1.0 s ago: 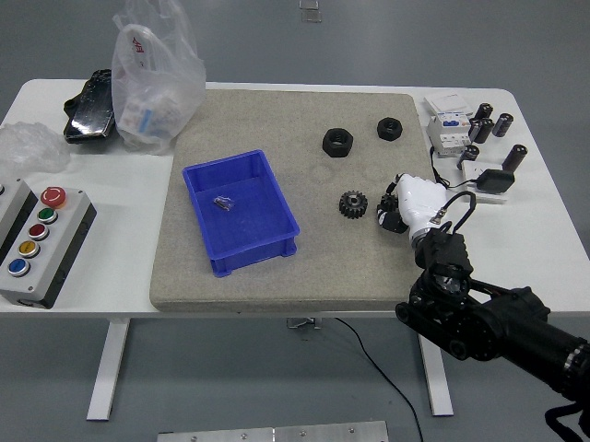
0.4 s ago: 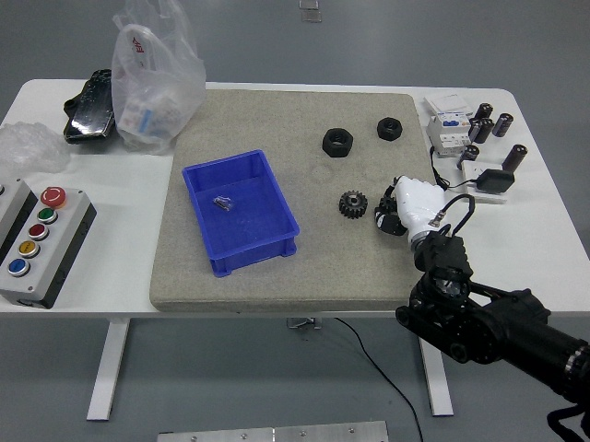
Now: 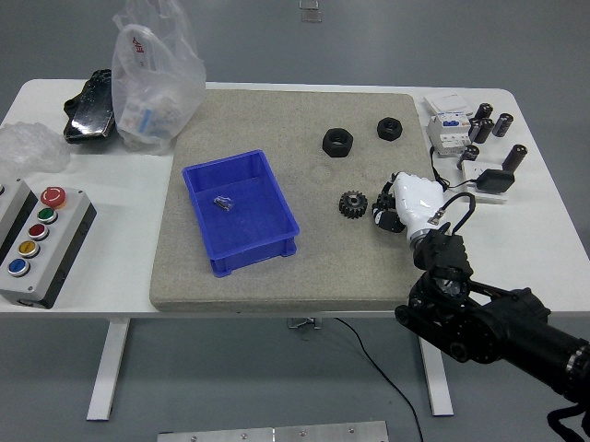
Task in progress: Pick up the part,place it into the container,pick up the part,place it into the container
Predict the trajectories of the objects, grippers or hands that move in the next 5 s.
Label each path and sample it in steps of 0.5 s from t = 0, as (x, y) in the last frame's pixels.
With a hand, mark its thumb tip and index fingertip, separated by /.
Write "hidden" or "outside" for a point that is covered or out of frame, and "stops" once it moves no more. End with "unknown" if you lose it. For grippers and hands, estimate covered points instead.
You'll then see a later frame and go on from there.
small black gear: (385, 203) (319, 169) (229, 201) hidden (221, 247) stops
large black gear: (353, 204) (353, 204) (353, 204) (353, 204) hidden (353, 204) (353, 204) (352, 203) (316, 170) (251, 198) (249, 211)
white and black robot hand: (374, 206)/(383, 192) (308, 176)/(316, 158) (222, 211)/(225, 190) (238, 220)/(236, 194) (263, 170)/(284, 127) (335, 196)/(362, 153) (325, 215)/(358, 181) (337, 214)/(354, 188) (305, 184)/(316, 155) (244, 216)/(247, 181) (242, 228)/(245, 193)

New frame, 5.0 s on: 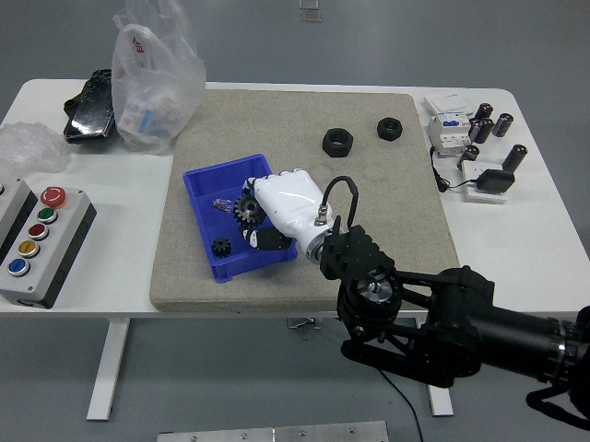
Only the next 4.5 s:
large black gear: (249, 211) (226, 225) (217, 209) (234, 227) (246, 240) stops
white and black robot hand: (242, 228)/(245, 193) (247, 224)/(253, 175) (301, 165)/(322, 129) (430, 121)/(447, 108) (511, 106)/(517, 99) (507, 97)/(499, 94) (486, 95)/(474, 91) (482, 98)/(470, 93) (493, 95)/(478, 92) (498, 98)/(483, 96)

